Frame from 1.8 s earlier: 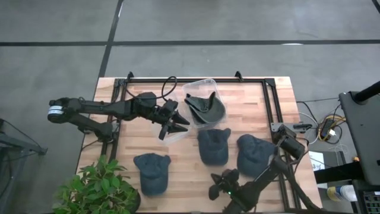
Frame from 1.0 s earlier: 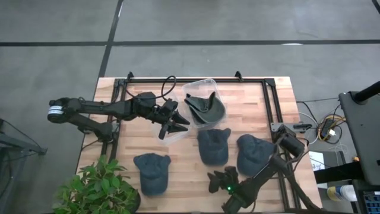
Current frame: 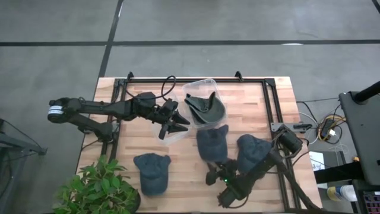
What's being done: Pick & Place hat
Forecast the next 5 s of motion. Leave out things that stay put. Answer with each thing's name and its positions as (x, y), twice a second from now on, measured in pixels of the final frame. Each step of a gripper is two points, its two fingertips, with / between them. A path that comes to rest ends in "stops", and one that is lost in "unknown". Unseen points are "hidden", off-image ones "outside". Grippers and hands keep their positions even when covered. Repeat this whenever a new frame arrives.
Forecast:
navy blue cap: (213, 143) (213, 141) (212, 146) (197, 157) (179, 130) (170, 115) (170, 111) (170, 110) (171, 112) (172, 116) (172, 117)
robot's left gripper: (189, 124)/(188, 129) (189, 124)/(187, 130) (188, 123)/(186, 128) (181, 118)/(178, 122) (167, 112)/(163, 117) (157, 110)/(151, 115) (157, 110)/(152, 115) (158, 111)/(153, 116) (159, 112)/(154, 117) stops
robot's right gripper: (208, 163)/(214, 160) (210, 156)/(214, 155) (211, 164)/(211, 164) (205, 178)/(205, 177) (191, 146)/(191, 146) (184, 120)/(184, 120) (184, 116)/(184, 116) (185, 115)/(185, 115) (187, 114)/(187, 113) (190, 118)/(190, 114) (191, 137)/(194, 130)

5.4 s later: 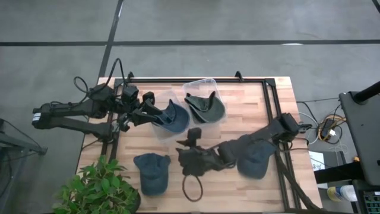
navy blue cap: (172, 117) (172, 117) (172, 117) (177, 109) (176, 111) (174, 116) stops
navy blue cap: (255, 155) (255, 155) (255, 155) (255, 155) (255, 155) (255, 155) (255, 155) (255, 155) (255, 155) (247, 155) (235, 154)
robot's left gripper: (162, 113)/(157, 118) (162, 113)/(157, 118) (162, 114)/(158, 119) (163, 114)/(158, 120) (163, 114)/(159, 119) (163, 114)/(159, 119) (164, 117)/(159, 123) (171, 120)/(167, 125) (177, 122)/(175, 127) stops
robot's right gripper: (176, 147)/(177, 141) (172, 138)/(173, 133) (173, 133)/(174, 128) (175, 119)/(175, 119) (176, 123)/(176, 122) (165, 125)/(167, 119) (194, 161)/(195, 154) (229, 188)/(230, 182) (252, 187)/(255, 181) (254, 177)/(257, 170) (256, 167)/(257, 165)

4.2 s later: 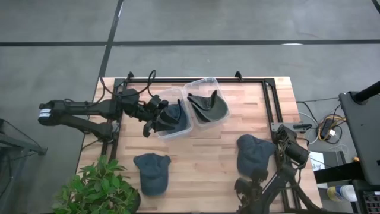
navy blue cap: (255, 155) (242, 154) (230, 153) (217, 151) (204, 138) (196, 112) (195, 99) (190, 91) (182, 92) (178, 95) (174, 97)
robot's left gripper: (178, 123)/(176, 128) (178, 122)/(176, 128) (178, 123)/(176, 128) (178, 122)/(175, 127) (173, 120)/(168, 127) (170, 118)/(165, 125) (169, 124)/(164, 131) (177, 133)/(174, 142) (194, 135)/(195, 141) (189, 122)/(191, 127) (186, 116)/(189, 119)
robot's right gripper: (252, 184)/(255, 176) (255, 172)/(258, 166) (254, 167)/(255, 167) (235, 166)/(236, 166) (227, 155)/(227, 154) (215, 132)/(215, 132) (211, 120)/(211, 120) (213, 109)/(214, 109) (203, 111)/(203, 111) (199, 113)/(200, 113) (193, 117)/(194, 117)

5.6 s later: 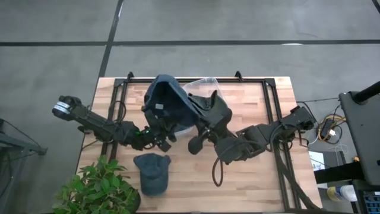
navy blue cap: (168, 100) (170, 97) (178, 104) (180, 109) (183, 114) (182, 107) (184, 93) (179, 94) (174, 102) (171, 108) (170, 110)
robot's left gripper: (183, 115)/(184, 115) (181, 111)/(181, 111) (185, 119)/(185, 119) (187, 126)/(187, 126) (187, 134)/(187, 134) (187, 128)/(188, 131) (172, 107)/(177, 113) (181, 131)/(183, 138) (180, 143)/(181, 152) (176, 142)/(177, 150) (174, 140)/(175, 148)
robot's right gripper: (192, 118)/(193, 117) (194, 121)/(200, 111) (203, 128)/(203, 125) (204, 129)/(203, 126) (202, 127)/(202, 126) (203, 119)/(203, 119) (207, 102)/(207, 102) (195, 110)/(195, 110) (183, 116)/(183, 116) (179, 121)/(179, 119) (186, 133)/(186, 126)

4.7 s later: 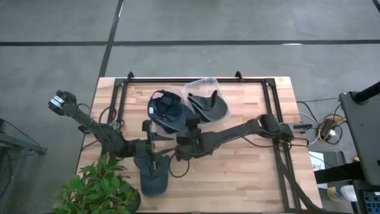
navy blue cap: (170, 110) (170, 111) (170, 111) (170, 112) (173, 106) (170, 106) (168, 111) (168, 111) (168, 111) (173, 104) (176, 91)
robot's right gripper: (188, 122)/(188, 117) (185, 132)/(185, 125) (177, 140)/(178, 134) (177, 136)/(178, 130) (180, 122)/(180, 122) (178, 123)/(178, 123) (173, 132)/(174, 127) (169, 138)/(171, 130) (172, 130)/(174, 124) (176, 119)/(176, 119) (180, 108)/(180, 108)

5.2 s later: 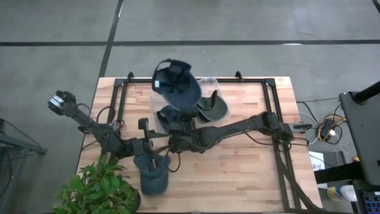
navy blue cap: (176, 84) (173, 95) (169, 107) (169, 112) stops
navy blue cap: (153, 173) (153, 173) (153, 173) (153, 173) (153, 173) (153, 173) (153, 173) (152, 171) (152, 168) (152, 165) (152, 164)
robot's right gripper: (181, 105)/(182, 105) (173, 117)/(173, 117) (174, 132)/(175, 130) (174, 134)/(176, 124) (174, 153)/(175, 142) (171, 185)/(171, 174) (164, 200)/(164, 190) (159, 203)/(159, 193) (157, 191)/(158, 181) (160, 182)/(161, 178) (161, 192)/(161, 187)

